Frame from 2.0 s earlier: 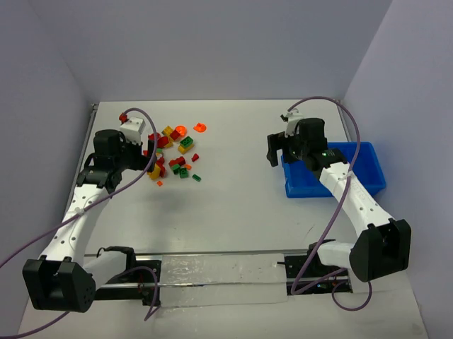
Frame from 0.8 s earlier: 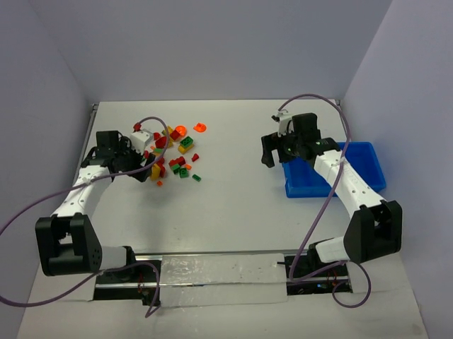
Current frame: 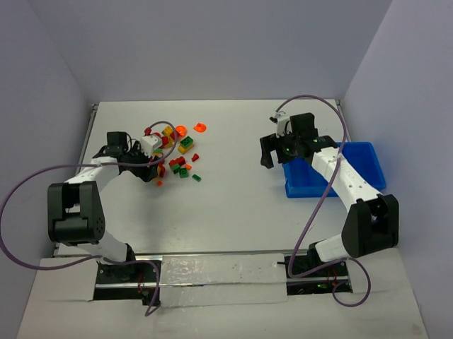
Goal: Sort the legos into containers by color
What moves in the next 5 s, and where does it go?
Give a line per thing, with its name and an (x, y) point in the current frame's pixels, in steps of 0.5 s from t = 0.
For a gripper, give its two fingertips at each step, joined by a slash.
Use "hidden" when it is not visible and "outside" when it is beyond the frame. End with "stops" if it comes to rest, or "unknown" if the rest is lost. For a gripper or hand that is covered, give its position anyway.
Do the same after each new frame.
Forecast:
red scalloped lego brick: (161, 169) (161, 169) (163, 155) (196, 161) (205, 166) (217, 164) (241, 152) (311, 149) (356, 159) (360, 166) hidden
yellow rounded lego brick: (154, 172) (154, 172) (156, 159) (188, 164) (196, 168) (199, 171) (197, 173) (199, 170) (202, 166) (203, 165) (209, 166)
robot's left gripper: (146, 165)/(158, 175) (151, 168)/(156, 172) (154, 155)/(160, 161) (186, 160)/(189, 168) (196, 167)/(199, 175) (196, 167)/(199, 175) (193, 170)/(196, 178) (195, 167)/(199, 173) (198, 163)/(202, 169) (199, 162)/(203, 168) (206, 161)/(208, 168)
robot's right gripper: (262, 162)/(281, 155) (258, 161)/(277, 154) (244, 158)/(258, 156) (214, 163)/(221, 164) (205, 165)/(209, 170) (205, 166)/(206, 168) (237, 149)/(238, 153) (310, 138)/(319, 137) (356, 156)/(366, 155) (359, 157)/(377, 153) (305, 145)/(322, 137)

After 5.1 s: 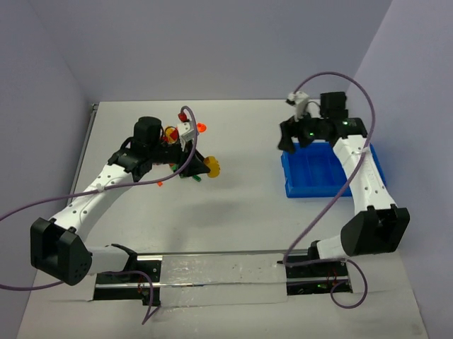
yellow rounded lego brick: (212, 167) (215, 173) (215, 175) (235, 170) (316, 149) (339, 153) (337, 157) (335, 161) stops
robot's left gripper: (208, 163)/(210, 169) (212, 170)/(212, 176) (212, 172)/(212, 178) (210, 165)/(213, 182) (188, 143)/(203, 154) (174, 138)/(193, 145) (163, 138)/(182, 143) (151, 144)/(166, 147) (152, 148)/(164, 150) (154, 152)/(162, 152) (158, 141)/(166, 140)
robot's right gripper: (279, 147)/(293, 136) (227, 178)/(233, 166) (215, 180)/(219, 168) (224, 175)/(226, 169) (320, 150)/(328, 149) (338, 152)/(346, 151) (335, 153)/(353, 151) (322, 145)/(345, 142) (314, 141)/(337, 138) (308, 141)/(330, 137) (274, 130)/(294, 127)

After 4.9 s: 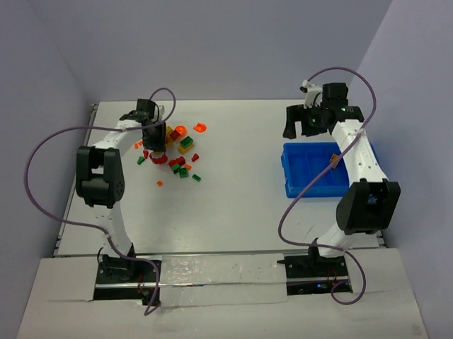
red flower-shaped lego: (159, 157) (168, 131) (179, 132) (179, 133) (184, 145) (294, 126) hidden (365, 157) hidden hidden hidden
robot's left gripper: (158, 150)/(165, 149) (163, 119)/(171, 116) (174, 120)/(182, 117) (177, 122)/(184, 119) (169, 117)/(177, 113) (167, 110)/(175, 108) (182, 122)/(190, 123) (183, 122)/(191, 122) (183, 122)/(191, 122) (191, 129)/(198, 130) (207, 138)/(210, 138)
robot's right gripper: (284, 135)/(305, 131) (216, 127)/(234, 124) (184, 132)/(202, 130) (179, 132)/(190, 132) (184, 143)/(190, 142) (285, 123)/(294, 124) (357, 150)/(368, 150) (361, 155)/(371, 155) (355, 149)/(370, 149) (328, 131)/(350, 130) (234, 146)/(247, 131)

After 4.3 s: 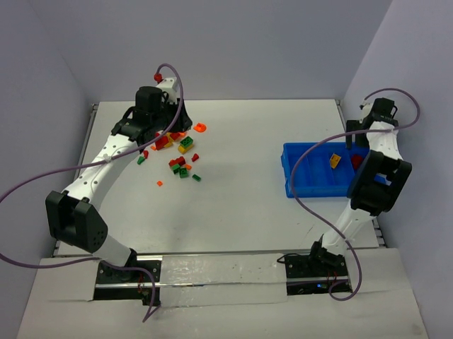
green lego brick: hidden hidden hidden (204, 144) (202, 144) (202, 144) (242, 138) (301, 145) (321, 154) (316, 159) (312, 160)
robot's left gripper: (184, 122)/(192, 122) (203, 132)/(208, 133) (207, 136)/(208, 134) (209, 141)/(209, 137) (209, 142)/(209, 137) (207, 140)/(207, 136) (188, 131)/(187, 118) (169, 116)/(190, 117) (163, 128)/(186, 134) (166, 140)/(186, 147) (169, 152)/(182, 159)
robot's right gripper: (349, 148)/(372, 149) (269, 122)/(286, 111) (221, 155)/(231, 137) (205, 150)/(214, 132) (203, 149)/(208, 138) (201, 146)/(204, 139) (214, 153)/(217, 147) (312, 142)/(318, 140) (318, 156)/(324, 155) (315, 156)/(324, 155) (308, 152)/(324, 149)

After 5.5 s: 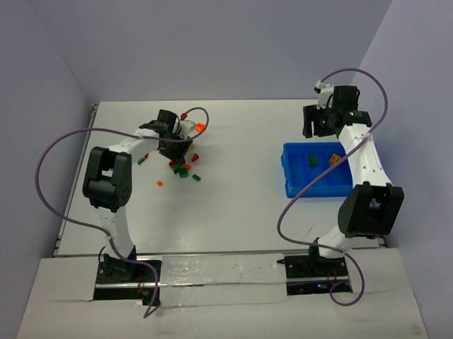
green square lego brick: (176, 168) (176, 166) (183, 154) (195, 136) hidden hidden hidden (311, 155) (315, 163) (313, 165) (313, 166)
red oblong lego brick: (178, 162) (176, 160) (180, 150) (190, 135) (193, 138) (190, 137) (188, 136) (191, 139) (201, 143) (207, 142) (207, 131)
robot's left gripper: (174, 158)/(183, 163) (176, 161)/(180, 163) (176, 135)/(182, 136) (192, 127)/(198, 127) (195, 129)/(201, 129) (195, 130)/(201, 130) (173, 125)/(179, 125) (192, 129)/(198, 130) (204, 135)/(209, 137) (207, 134)/(213, 134) (206, 124)/(211, 122)
robot's right gripper: (303, 133)/(320, 130) (291, 135)/(307, 132) (239, 141)/(252, 137) (196, 145)/(210, 142) (195, 146)/(203, 145) (197, 146)/(202, 145) (225, 150)/(230, 147) (312, 156)/(320, 155) (314, 168)/(325, 166) (295, 151)/(315, 149) (221, 142)/(237, 137)

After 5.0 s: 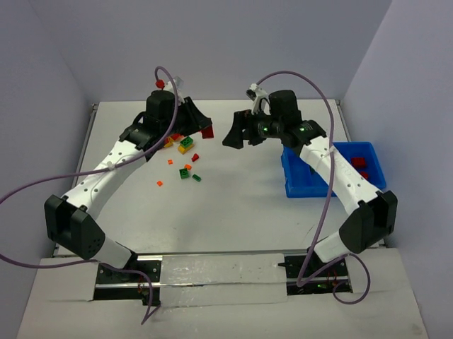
red oblong lego brick: (207, 131) (208, 130) (212, 127) (286, 134) (352, 164) (363, 179) (361, 176) hidden hidden hidden hidden
robot's left gripper: (206, 124)/(211, 122) (207, 124)/(212, 121) (206, 125)/(215, 119) (169, 114)/(190, 108) (174, 122)/(195, 124) (175, 127)/(196, 130) (164, 124)/(185, 127) (147, 131)/(164, 138) (147, 135)/(156, 144) (155, 137)/(162, 146) (160, 139)/(165, 147)
robot's right gripper: (223, 142)/(239, 137) (202, 137)/(219, 134) (207, 131)/(214, 130) (284, 132)/(293, 131) (356, 171)/(366, 170) (362, 180)/(371, 180) (355, 172)/(378, 171) (309, 147)/(332, 142) (299, 150)/(321, 147) stops

